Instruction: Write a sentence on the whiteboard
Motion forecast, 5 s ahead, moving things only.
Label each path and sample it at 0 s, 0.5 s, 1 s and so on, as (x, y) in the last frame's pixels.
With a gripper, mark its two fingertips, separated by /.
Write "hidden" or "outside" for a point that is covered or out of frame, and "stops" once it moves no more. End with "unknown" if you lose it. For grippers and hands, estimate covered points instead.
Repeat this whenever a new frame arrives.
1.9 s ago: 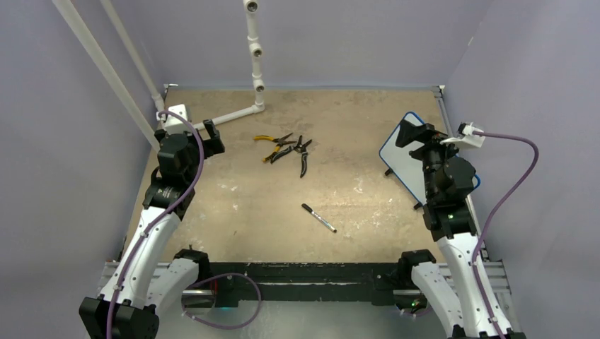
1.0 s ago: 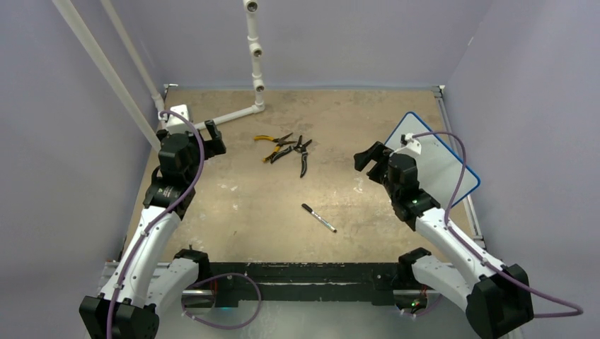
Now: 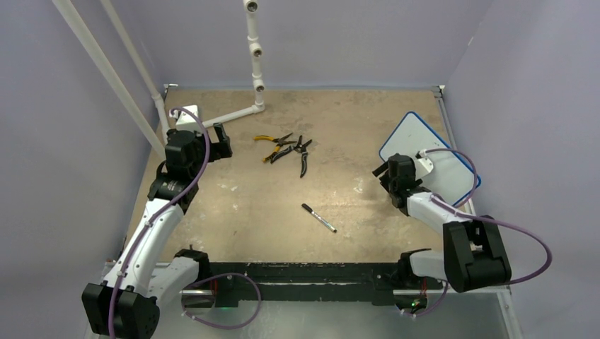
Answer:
blue-framed whiteboard: (430, 161) (430, 161) (431, 160) (432, 159) (423, 156) (411, 154) (384, 154) (356, 157) (350, 159) stops
white marker: (319, 218) (319, 218) (319, 218) (319, 218) (319, 218) (319, 218) (319, 218) (319, 218) (319, 218) (313, 213) (308, 208)
black marker cap: (307, 208) (307, 208) (307, 208) (307, 208) (307, 208) (307, 208) (307, 208) (307, 208) (307, 208) (303, 201) (299, 193)
robot's left gripper: (198, 141)/(228, 138) (199, 142)/(229, 138) (200, 142)/(230, 139) (199, 141)/(229, 138) (198, 141)/(228, 138) (198, 141)/(228, 138) (198, 141)/(229, 138) (200, 142)/(230, 138) (202, 141)/(232, 139) (223, 143)/(251, 146) (244, 150)/(269, 156)
robot's right gripper: (379, 169)/(392, 184) (386, 164)/(395, 174) (387, 164)/(394, 173) (389, 166)/(394, 173) (392, 169)/(393, 170) (380, 170)/(381, 170) (346, 173)/(347, 173) (323, 183)/(323, 183) (312, 189)/(324, 189) (311, 212)/(324, 209) (315, 217)/(315, 217)

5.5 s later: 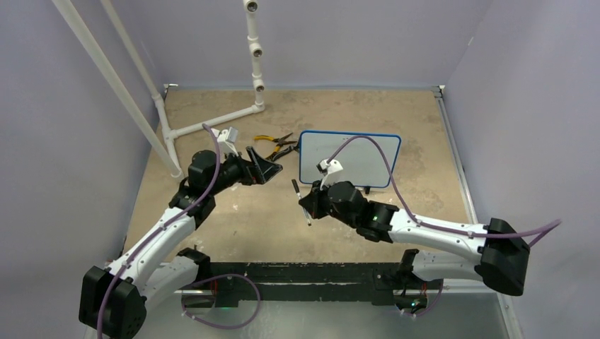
white marker: (302, 202) (301, 199) (301, 196) (300, 192) (300, 184) stops
black marker cap: (295, 185) (295, 182) (295, 179) (294, 176) (289, 169) (285, 165) (282, 165) (280, 166) (279, 169) (278, 172) (249, 146)
robot's left gripper: (265, 166)/(281, 166) (285, 176)/(297, 177) (293, 178)/(297, 178) (294, 168)/(295, 168) (291, 158)/(291, 157) (285, 157)/(285, 157) (283, 157)/(282, 157) (281, 158)/(280, 158) (279, 161)/(279, 161) (278, 164)/(278, 164) (247, 140)/(247, 140)
robot's right gripper: (301, 201)/(301, 201) (297, 194)/(297, 194) (297, 195)/(297, 195) (292, 195)/(309, 186) (297, 181)/(305, 177) (293, 178)/(297, 176) (292, 177)/(293, 177) (292, 178)/(292, 178) (292, 181)/(292, 181) (293, 183)/(294, 183) (298, 184)/(298, 184)

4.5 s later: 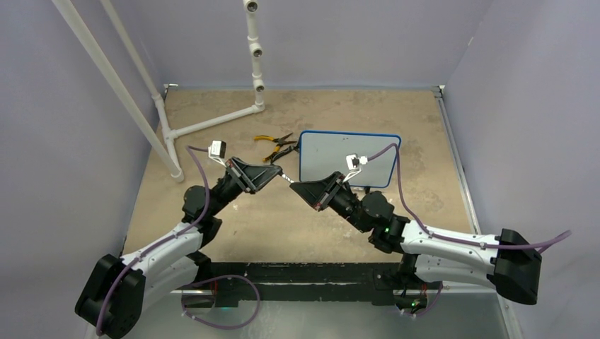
white marker: (296, 185) (297, 181) (305, 181) (327, 169) (334, 169) (336, 170) (341, 165) (342, 162) (340, 166) stops
black marker cap: (278, 172) (248, 144) (255, 151) (261, 193) (267, 205) stops
robot's left gripper: (278, 164)/(278, 164) (247, 140)/(246, 140) (253, 147)/(254, 147) (260, 190)/(262, 190) (260, 198)/(267, 197) (258, 179)/(275, 179) (281, 153)/(296, 162) (294, 144)/(307, 155) (299, 145)/(305, 151) (301, 157)/(301, 158) (298, 163)/(303, 169)
robot's right gripper: (293, 183)/(294, 183) (298, 184)/(298, 184) (305, 182)/(306, 182) (328, 172)/(329, 171) (334, 172)/(336, 172) (337, 173)/(338, 173) (339, 172)/(340, 172) (346, 164)/(347, 163) (341, 170)/(342, 169) stops

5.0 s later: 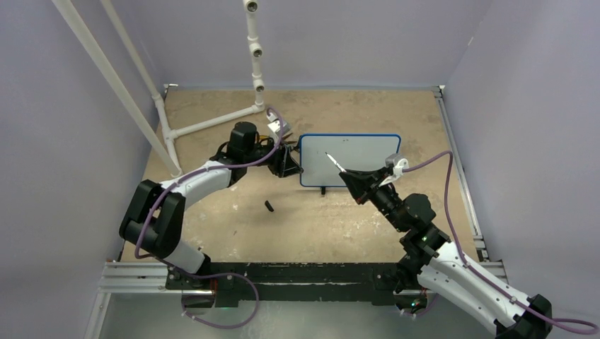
white marker: (339, 168) (337, 166) (335, 164) (331, 164) (327, 164) (325, 161) (326, 160) (324, 158) (324, 158) (321, 162) (327, 161)
robot's left gripper: (297, 162)/(303, 169) (300, 148)/(307, 156) (304, 158)/(306, 160) stops
robot's right gripper: (342, 171)/(343, 170) (339, 170)/(340, 169) (337, 167)/(338, 167) (330, 168)/(332, 168) (326, 166)/(327, 166) (325, 162)/(326, 162) (325, 160)/(326, 160) (324, 158)/(325, 158) (323, 157)/(324, 156) (319, 161)/(320, 161) (325, 160)/(327, 160)

